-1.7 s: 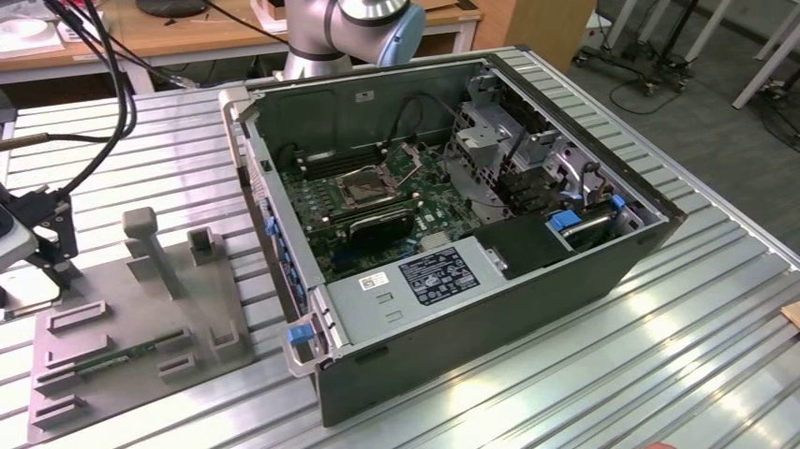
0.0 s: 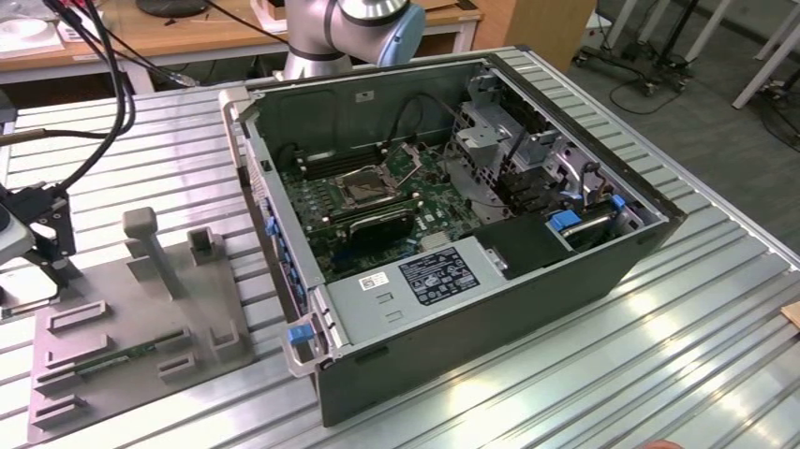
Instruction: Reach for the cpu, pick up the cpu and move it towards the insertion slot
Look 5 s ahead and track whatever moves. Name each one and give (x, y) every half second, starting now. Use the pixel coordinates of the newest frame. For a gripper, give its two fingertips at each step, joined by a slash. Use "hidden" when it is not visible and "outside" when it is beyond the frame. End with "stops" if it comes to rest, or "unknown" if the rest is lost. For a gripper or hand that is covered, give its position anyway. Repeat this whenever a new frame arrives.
square silver CPU chip: (25, 288) (24, 287) (23, 286) (22, 284) (18, 280) (14, 276) (11, 273) (9, 271) (5, 267) stops
gripper: (81, 298)/(30, 315) (79, 297)/(29, 314) (79, 296)/(28, 313) (78, 295)/(27, 312) (75, 292)/(23, 309) (74, 291)/(21, 308) (73, 290)/(20, 307) (68, 285)/(14, 303) (63, 281)/(8, 298) stops

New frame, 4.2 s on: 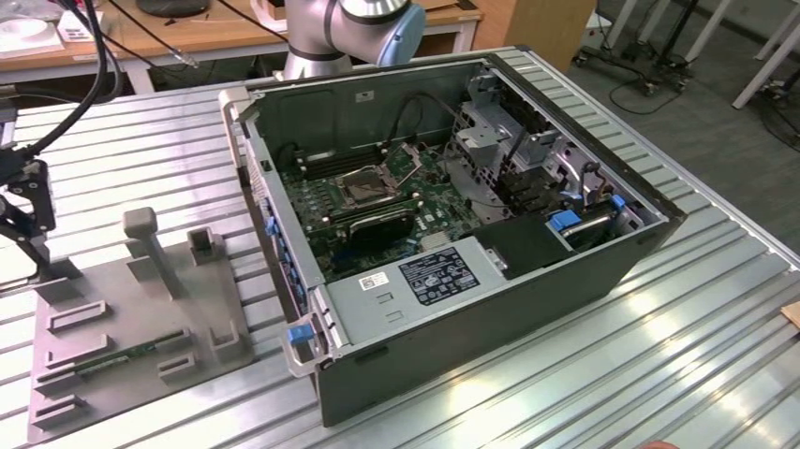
gripper: (63, 281)/(8, 298) (60, 278)/(5, 296) (60, 278)/(4, 295) (59, 277)/(3, 294) (58, 276)/(3, 294) (58, 275)/(1, 293) (56, 274)/(0, 292) (56, 274)/outside (55, 273)/outside stops

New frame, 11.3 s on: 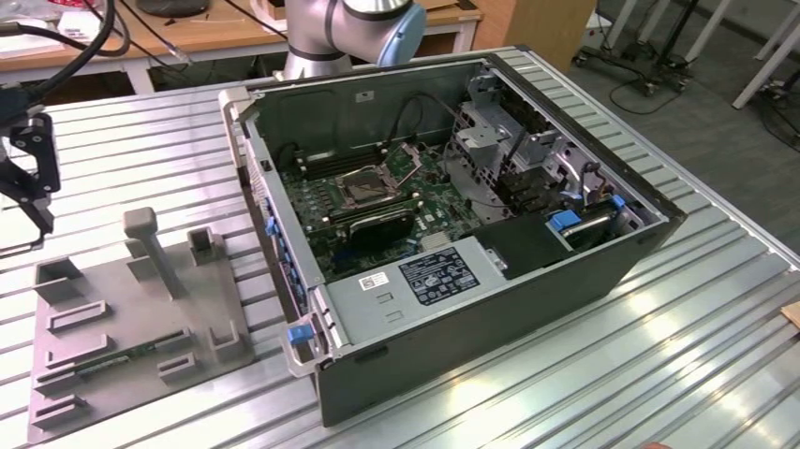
square silver CPU chip: (8, 233) (11, 232) (15, 231) (18, 231) (20, 230) (24, 229) (33, 227) (38, 225) (42, 224) (46, 223) (51, 221)
gripper: (65, 251)/(6, 269) (71, 250)/(13, 267) (75, 249)/(17, 266) (75, 248)/(18, 265) (75, 248)/(18, 265) (80, 247)/(23, 264) (87, 245)/(31, 262) (96, 243)/(40, 259) (102, 241)/(47, 257) stops

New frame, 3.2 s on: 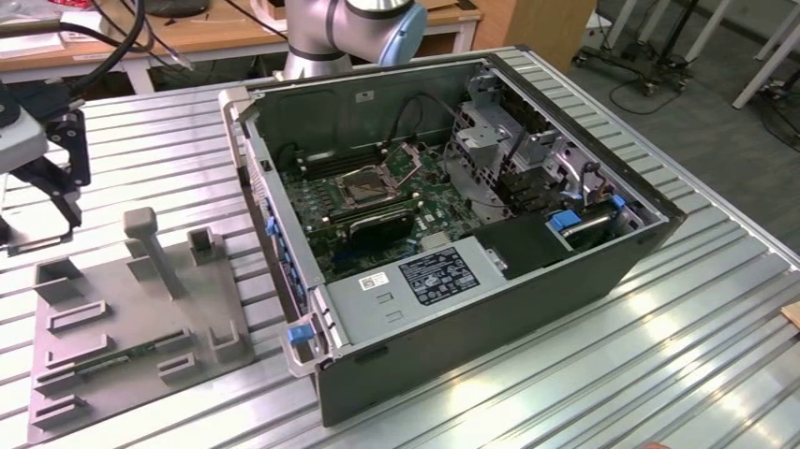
square silver CPU chip: (36, 226) (40, 225) (44, 224) (47, 222) (56, 220) (69, 218) (80, 214) (92, 211) (103, 209) (114, 206) (124, 204)
gripper: (90, 244)/(34, 261) (100, 242)/(44, 258) (102, 241)/(46, 257) (101, 239)/(45, 255) (106, 237)/(51, 253) (117, 234)/(63, 250) (128, 231)/(75, 247) (139, 228)/(86, 244) (147, 226)/(95, 241) (156, 223)/(104, 238) (165, 220)/(115, 235)

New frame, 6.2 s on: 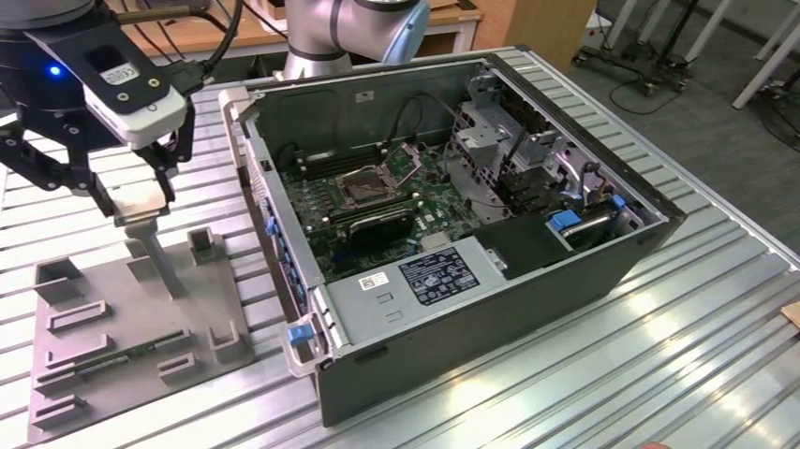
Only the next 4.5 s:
square silver CPU chip: (138, 201) (140, 201) (144, 199) (148, 198) (154, 196) (163, 194) (173, 193) (185, 191) (197, 188) (206, 186)
gripper: (179, 217)/(129, 231) (179, 216)/(130, 231) (182, 216)/(134, 230) (187, 214)/(138, 229) (192, 213)/(143, 227) (200, 211)/(152, 225) (209, 208)/(162, 222) (218, 206)/(172, 220) (228, 203)/(183, 216) (241, 200)/(196, 213)

